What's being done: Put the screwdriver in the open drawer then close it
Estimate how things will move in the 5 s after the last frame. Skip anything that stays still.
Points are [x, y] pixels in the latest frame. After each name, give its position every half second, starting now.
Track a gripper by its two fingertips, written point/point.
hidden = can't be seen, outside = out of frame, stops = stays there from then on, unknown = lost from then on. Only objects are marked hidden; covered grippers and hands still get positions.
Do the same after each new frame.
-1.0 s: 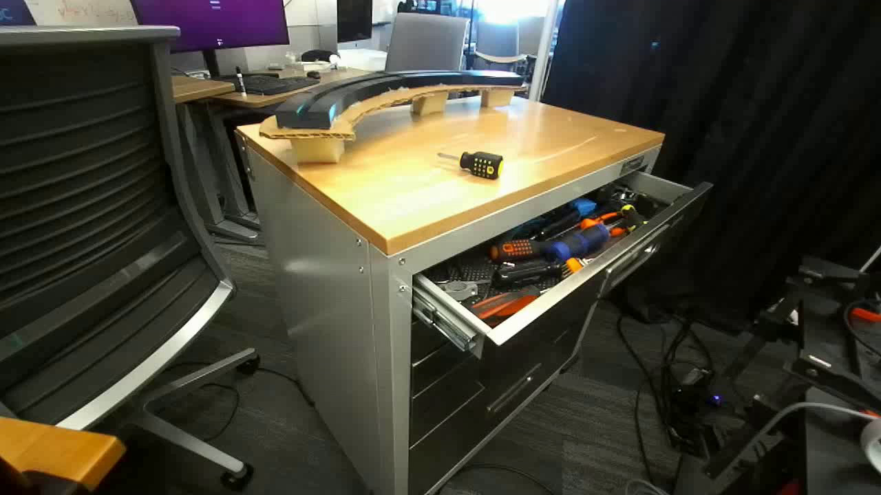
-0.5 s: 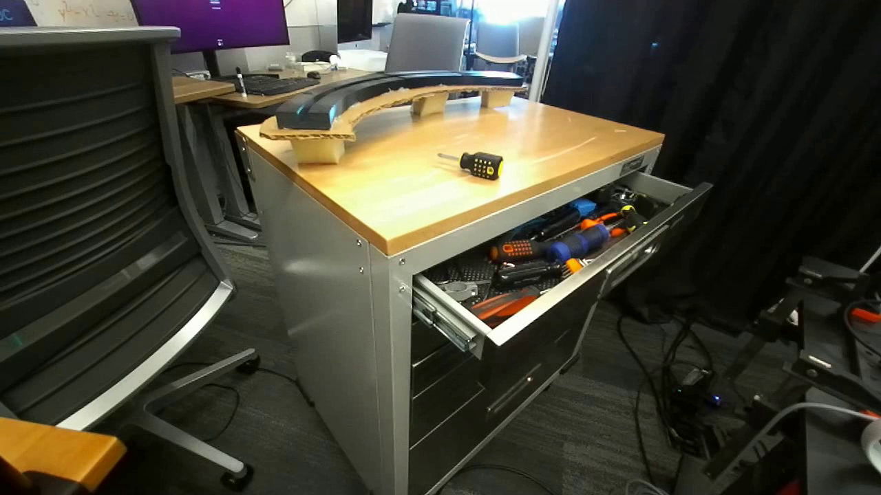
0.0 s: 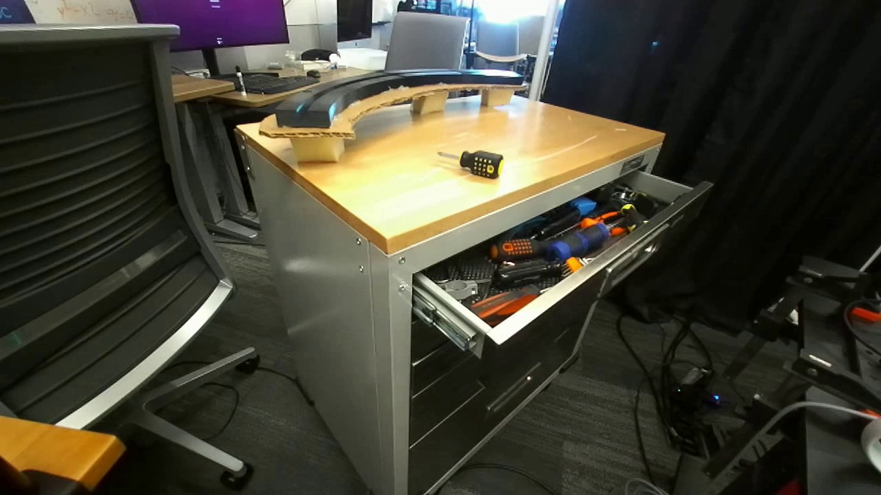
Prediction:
stubby black and yellow screwdriver: [476, 164] [476, 164] [476, 164] [476, 164] [476, 164] [476, 164] [476, 164] [476, 164] [478, 164] [500, 171] [529, 196]
gripper: outside outside [741, 92]/[714, 94] [667, 163]/[630, 165] [654, 169]/[616, 172] [568, 182]/[529, 190] [488, 146]/[446, 160] [473, 138]/[432, 158] [479, 155]/[451, 172] [485, 166]/[473, 173] [537, 197]/[528, 205]

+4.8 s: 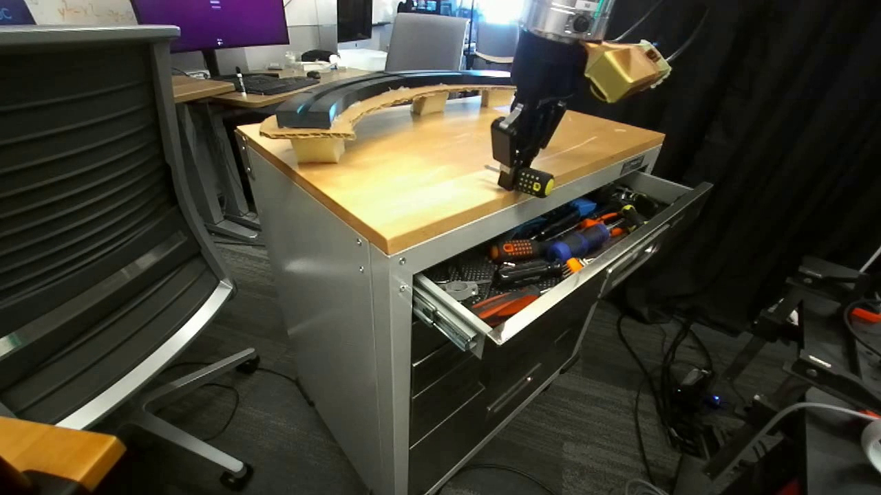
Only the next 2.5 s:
stubby black and yellow screwdriver: [526, 180] [533, 220] [540, 260] hidden hidden hidden
metal tool drawer with black front: [559, 261] [559, 261] [559, 261] [549, 258] [532, 251] [516, 245]
gripper: [515, 180]/[505, 187] [540, 215]/[531, 226] [561, 214]/[535, 246] [658, 258]/[636, 290] [596, 290]/[590, 294] [539, 263]/[536, 265]

